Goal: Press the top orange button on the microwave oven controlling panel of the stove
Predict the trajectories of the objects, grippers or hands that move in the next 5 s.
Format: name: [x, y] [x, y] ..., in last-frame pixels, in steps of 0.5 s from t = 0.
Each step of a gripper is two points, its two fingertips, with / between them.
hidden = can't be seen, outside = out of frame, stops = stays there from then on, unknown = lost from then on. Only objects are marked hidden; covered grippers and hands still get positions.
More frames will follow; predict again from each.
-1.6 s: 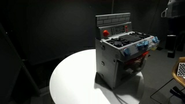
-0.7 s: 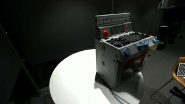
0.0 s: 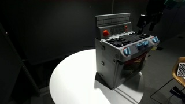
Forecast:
robot gripper: [140, 34]/[150, 31] [136, 31]/[147, 29] [133, 29]/[144, 27] [131, 28]/[142, 26] [128, 28]/[139, 26] [127, 29]/[138, 26] stops

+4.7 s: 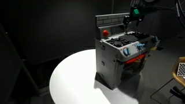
robot gripper: [126, 29]/[137, 26] [127, 28]/[138, 26] [127, 27]/[139, 25] [128, 27]/[140, 25] [129, 27]/[140, 25] [128, 28]/[139, 25] [127, 28]/[139, 25] [127, 28]/[138, 25] [127, 28]/[138, 25] [130, 28]/[141, 26] [135, 27]/[148, 25]

